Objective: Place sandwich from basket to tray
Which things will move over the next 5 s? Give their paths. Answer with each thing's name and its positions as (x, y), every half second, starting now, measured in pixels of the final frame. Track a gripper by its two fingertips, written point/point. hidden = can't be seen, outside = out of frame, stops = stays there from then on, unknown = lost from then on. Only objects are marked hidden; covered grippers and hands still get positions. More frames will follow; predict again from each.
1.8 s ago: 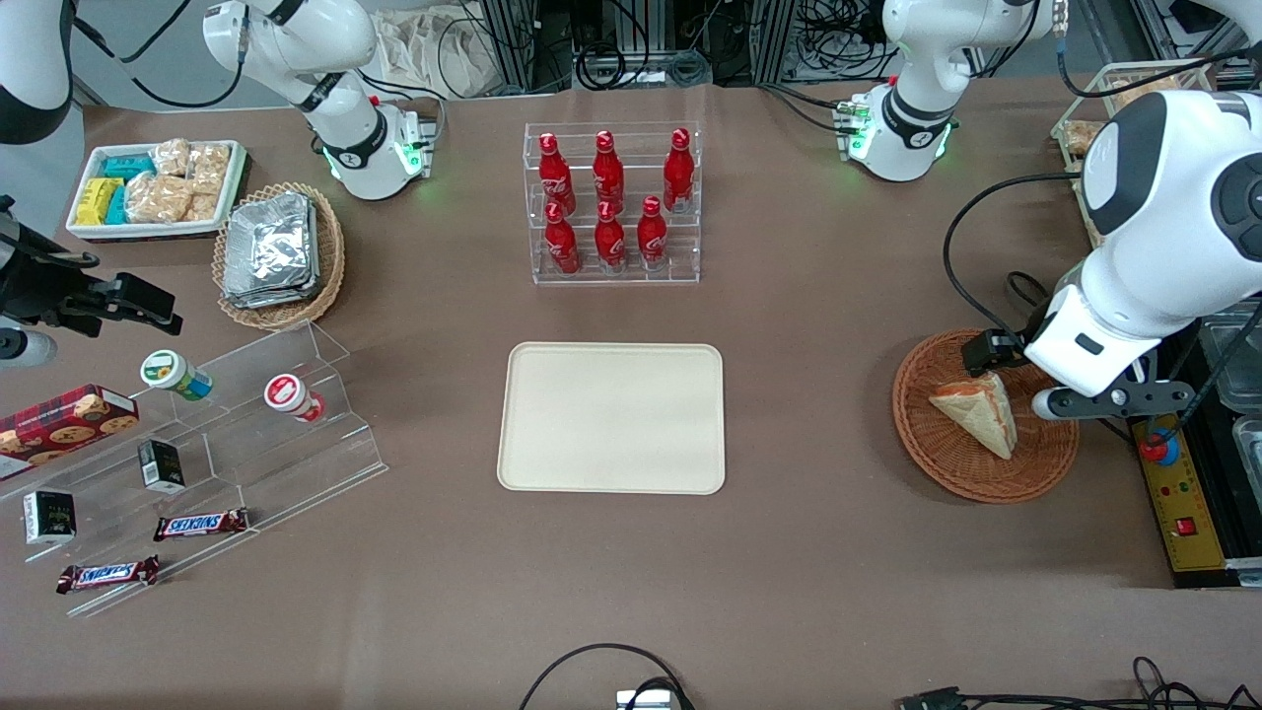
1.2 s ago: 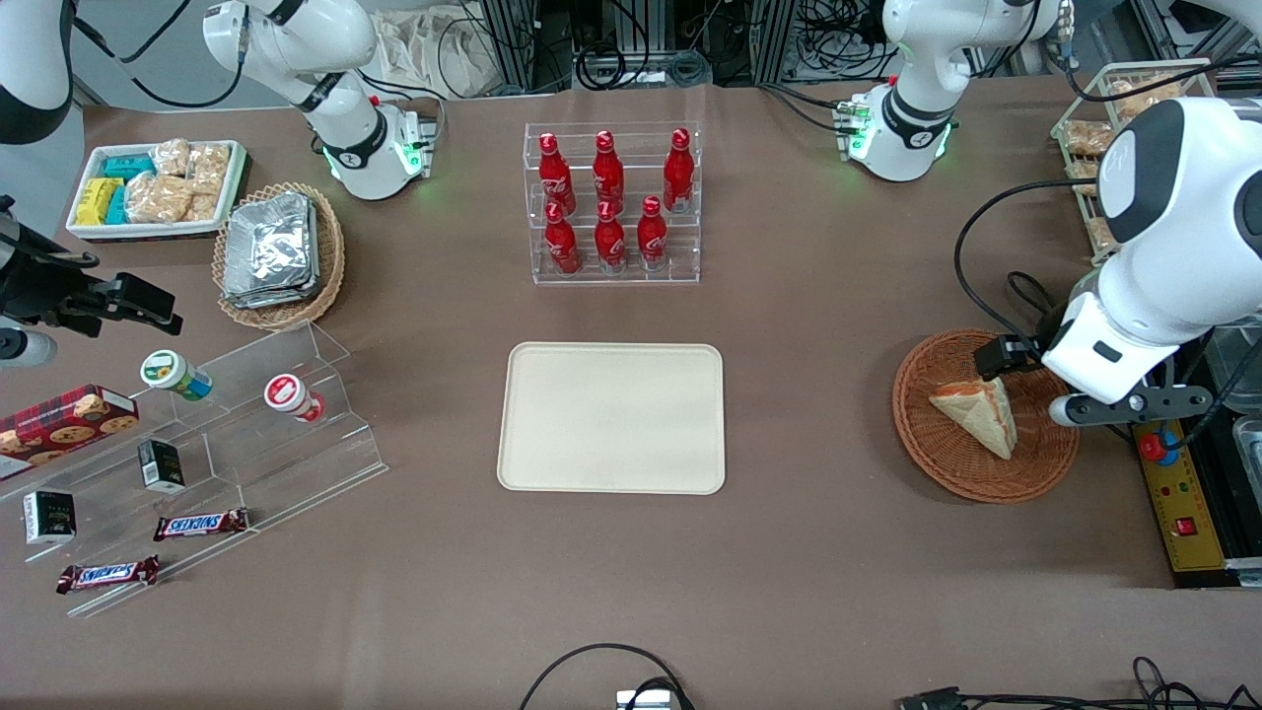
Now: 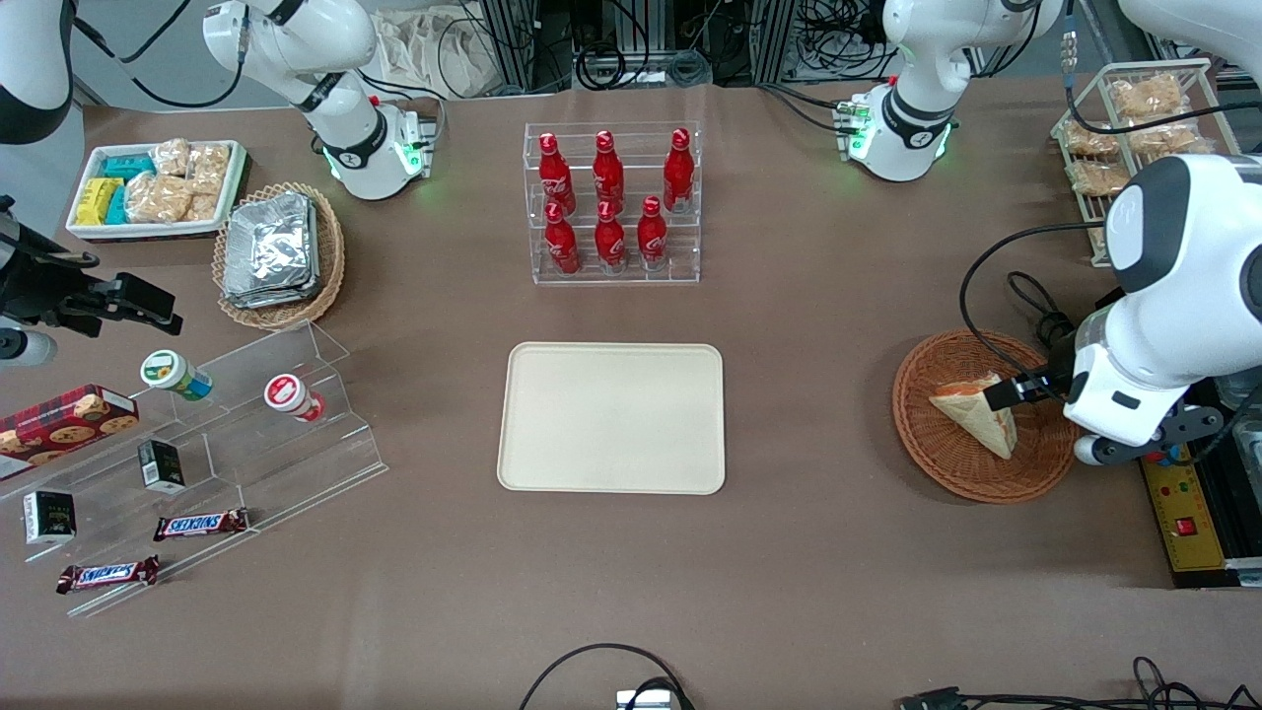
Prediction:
gripper: (994, 400)/(1061, 379) (986, 405)/(1042, 370) (989, 406)/(1036, 370) (988, 408)/(1029, 373) (979, 408)/(1016, 374) (979, 416)/(1013, 381) (971, 415)/(1004, 381) (962, 424)/(993, 392) (969, 417)/(983, 404) (982, 414)/(995, 403) (1008, 409)/(1021, 402)

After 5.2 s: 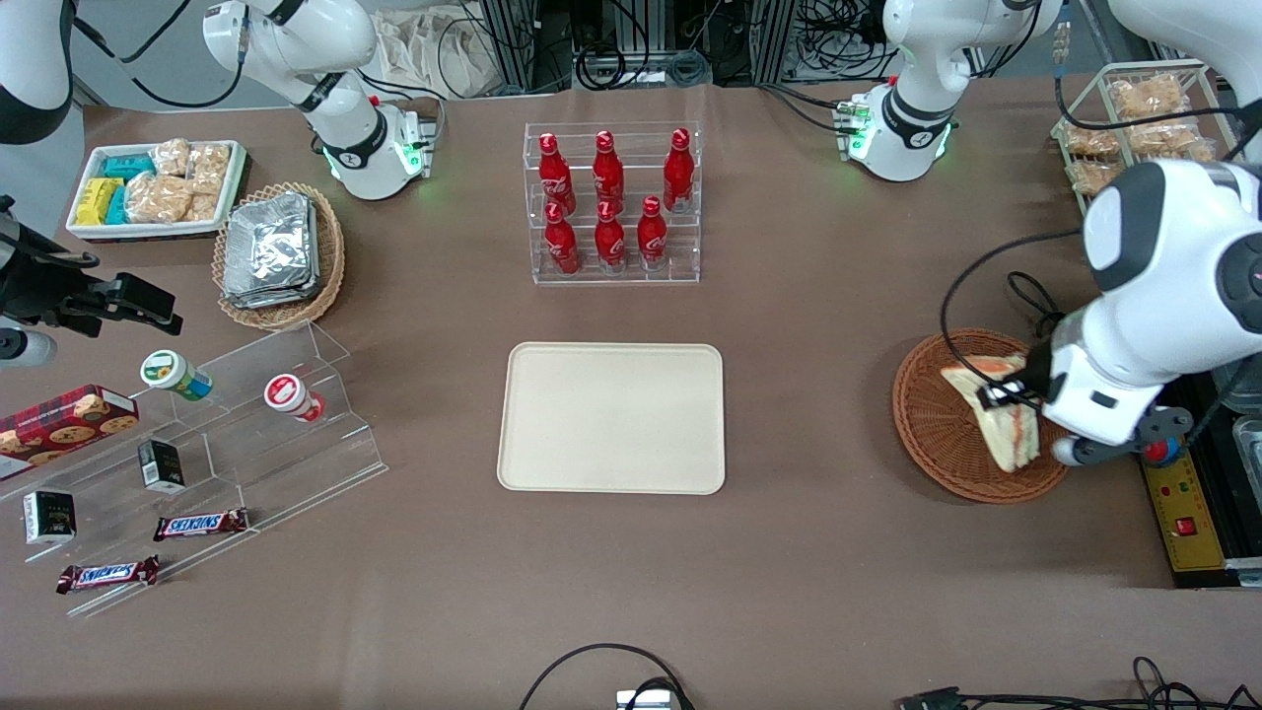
triangular sandwich: (998, 404) (900, 381) (838, 393) (767, 412) (714, 427) (692, 431) stops
gripper: (990, 401)/(1006, 396) (891, 368)/(909, 366) (835, 370)/(853, 370) (758, 396)/(774, 396) (705, 419)/(720, 418) (686, 418)/(699, 418) (684, 421)/(697, 422) (679, 421)/(702, 422) (665, 419)/(717, 421) stops

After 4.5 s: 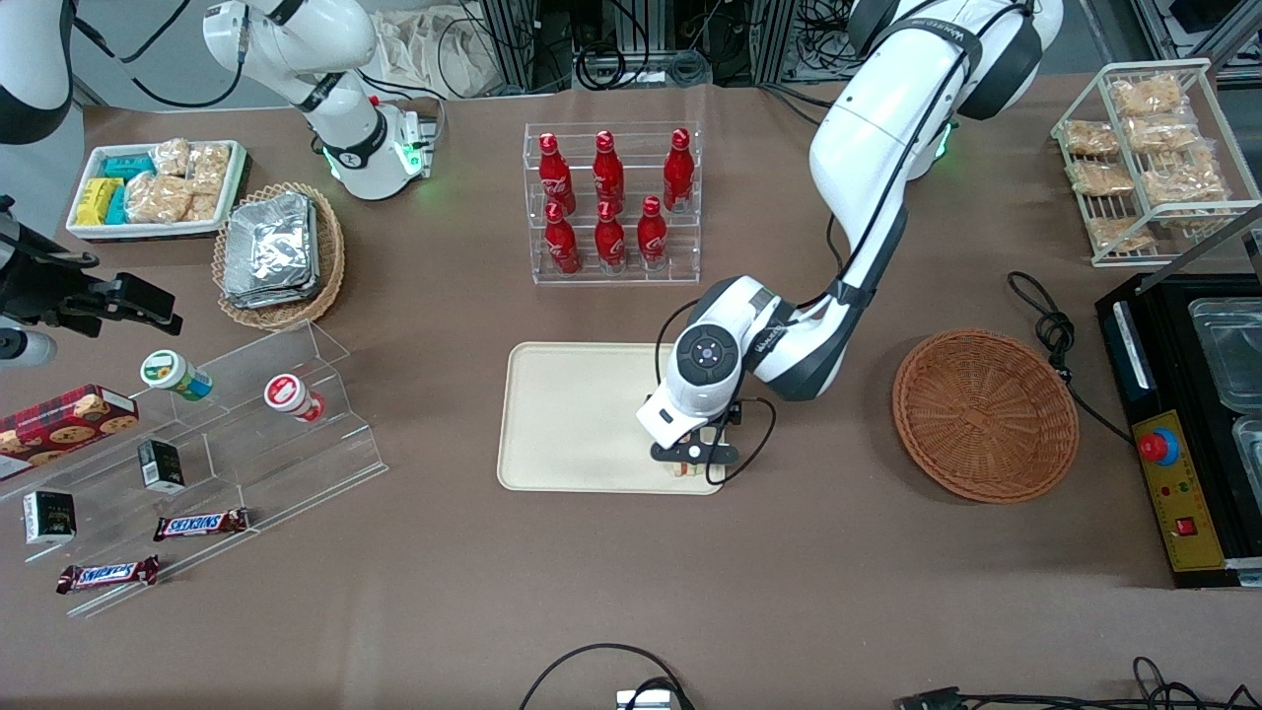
gripper: (664, 419)/(717, 422) (664, 420)/(716, 422) (665, 416)/(718, 419) (672, 401)/(729, 403) (690, 369)/(751, 371) (749, 328)/(815, 331) (813, 330)/(884, 334) (905, 345)/(979, 341) (974, 358)/(1048, 345) (1001, 356)/(1076, 342) (1027, 360)/(1102, 346)

